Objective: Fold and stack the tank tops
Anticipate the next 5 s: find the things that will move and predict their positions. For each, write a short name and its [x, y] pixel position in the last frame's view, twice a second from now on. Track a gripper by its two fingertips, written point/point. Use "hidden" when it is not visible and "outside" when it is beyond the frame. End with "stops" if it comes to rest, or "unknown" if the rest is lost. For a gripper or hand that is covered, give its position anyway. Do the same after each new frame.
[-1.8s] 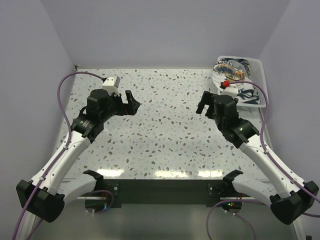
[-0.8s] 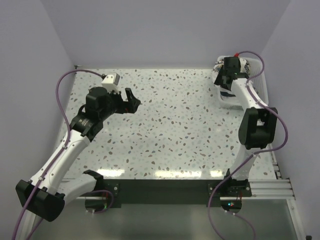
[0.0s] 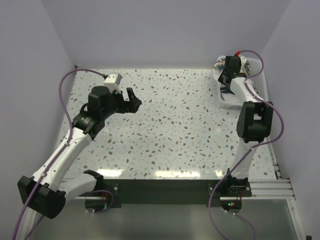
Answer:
white printed tank top with navy trim: [234, 80] [224, 69] [193, 96] [167, 118] [167, 118] [167, 118] [165, 94] [162, 69] [161, 70] [162, 96] [161, 109]
robot's left gripper: [125, 100]/[141, 102] [125, 97]/[142, 98] [124, 96]/[140, 96] [133, 132]/[145, 130] [137, 123]/[147, 120] [141, 121]/[143, 120] [138, 109]/[138, 108] [111, 40]/[111, 39] [92, 28]/[93, 28] [120, 24]/[121, 24] [127, 66]/[140, 60]
robot's right gripper: [224, 81]/[224, 81] [227, 42]/[227, 42] [188, 66]/[200, 67] [177, 115]/[188, 114] [165, 96]/[175, 94] [166, 102]/[173, 99] [175, 91]/[175, 91] [196, 31]/[196, 31] [208, 43]/[208, 43] [189, 47]/[189, 47] [181, 74]/[192, 78]

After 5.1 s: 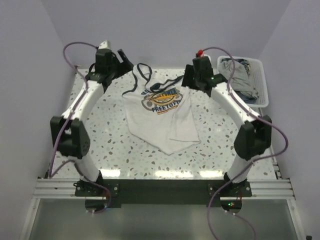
white printed tank top with navy trim: [160, 111] [160, 111] [160, 111] [160, 111] [161, 109] [163, 108] [163, 108] [162, 109] [154, 115] [160, 115] [160, 115]
robot's left gripper: [120, 72]/[133, 66] [118, 128]/[128, 122] [121, 128]/[131, 122] [127, 120]/[130, 119] [129, 103]/[129, 103] [134, 94]/[134, 94] [133, 94]/[133, 94] [130, 90]/[130, 90] [126, 84]/[126, 84] [138, 82]/[138, 82] [129, 87]/[140, 83]
robot's right gripper: [182, 84]/[192, 86] [171, 132]/[175, 131] [170, 136]/[174, 135] [171, 135]/[171, 135] [183, 124]/[184, 124] [162, 135]/[168, 133] [162, 135]/[166, 134] [174, 130]/[175, 129] [190, 136]/[191, 135] [204, 141]/[204, 141] [202, 136]/[202, 136]

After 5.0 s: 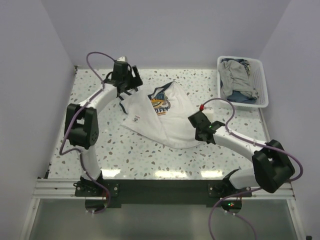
white printed tank top with navy trim: [160, 115] [160, 115] [160, 115] [160, 115] [160, 114] [159, 110] [155, 92] [153, 89] [151, 89] [157, 44] [166, 81]
robot's left gripper: [130, 86]/[142, 82] [114, 125]/[123, 121] [118, 125]/[127, 122] [120, 123]/[125, 121] [124, 126]/[124, 126] [123, 109]/[123, 109] [85, 28]/[85, 28] [69, 9]/[69, 9] [117, 13]/[117, 13] outside [121, 100]/[121, 100]
robot's right gripper: [202, 136]/[202, 136] [203, 133]/[203, 133] [202, 132]/[202, 132] [202, 131]/[202, 131] [201, 129]/[201, 129] [201, 119]/[201, 119] [226, 40]/[226, 40] [237, 16]/[237, 16] [185, 28]/[185, 28] outside [199, 100]/[199, 100]

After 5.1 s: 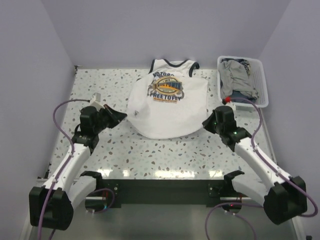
white printed tank top with navy trim: [168, 101] [171, 114] [171, 115] [170, 116] [170, 116] [170, 116] [170, 116] [172, 117] [174, 119] stops
robot's left gripper: [126, 115]/[126, 115] [127, 138]/[127, 138] [119, 148]/[129, 142] [120, 100]/[131, 94] [118, 92]/[128, 88] [116, 90]/[126, 85] [117, 87]/[127, 83] [120, 94]/[130, 89] [128, 101]/[137, 96] [129, 102]/[135, 99] [133, 102]/[134, 101]
robot's right gripper: [203, 123]/[204, 123] [212, 147]/[213, 148] [214, 146]/[220, 151] [165, 137]/[171, 137] [119, 149]/[124, 147] [116, 151]/[121, 148] [120, 153]/[122, 152] [132, 161]/[132, 161] [138, 167]/[138, 167] stops

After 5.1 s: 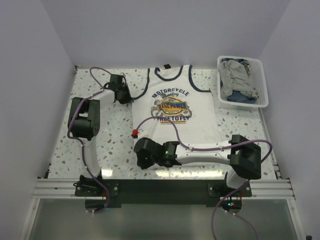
white printed tank top with navy trim: [174, 119] [162, 121] [162, 121] [166, 121] [167, 121] [167, 121] [167, 121] [167, 121] [167, 121] [162, 118] [159, 119]
robot's left gripper: [133, 101]/[133, 101] [119, 93]/[119, 93] [129, 89]/[129, 89] [145, 92]/[145, 92] [149, 94]/[149, 94] [152, 94]/[152, 94] [151, 94]/[160, 92] [149, 93]/[158, 90] [146, 126]/[152, 124] [141, 122]/[146, 120] [135, 119]/[140, 117]
robot's right gripper: [138, 164]/[138, 164] [118, 167]/[118, 167] [128, 164]/[128, 164] [147, 166]/[147, 166] [152, 167]/[152, 167] [152, 168]/[152, 168] [153, 166]/[155, 165] [167, 146]/[173, 146] [186, 108]/[191, 110] [183, 112]/[188, 113] [182, 108]/[187, 110]

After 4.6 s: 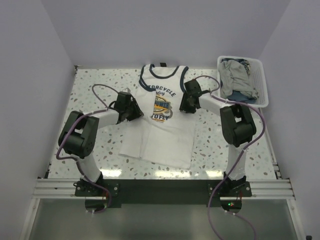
robot's left gripper: [138, 116]/[143, 114] [133, 121]/[140, 119] [149, 124]/[159, 124] [175, 152]/[184, 157] [179, 164]/[188, 170] [184, 168]/[189, 172] [182, 170]/[182, 170] [183, 167]/[183, 167] [183, 167]/[183, 167] [187, 169]/[187, 169] [165, 157]/[165, 157]
robot's right gripper: [181, 110]/[186, 112] [182, 108]/[187, 109] [195, 101]/[200, 103] [194, 101]/[198, 103] [193, 100]/[197, 101] [193, 100]/[197, 101] [192, 99]/[197, 101] [192, 100]/[196, 101] [195, 102]/[195, 102] [201, 101]/[201, 101] [187, 92]/[187, 92]

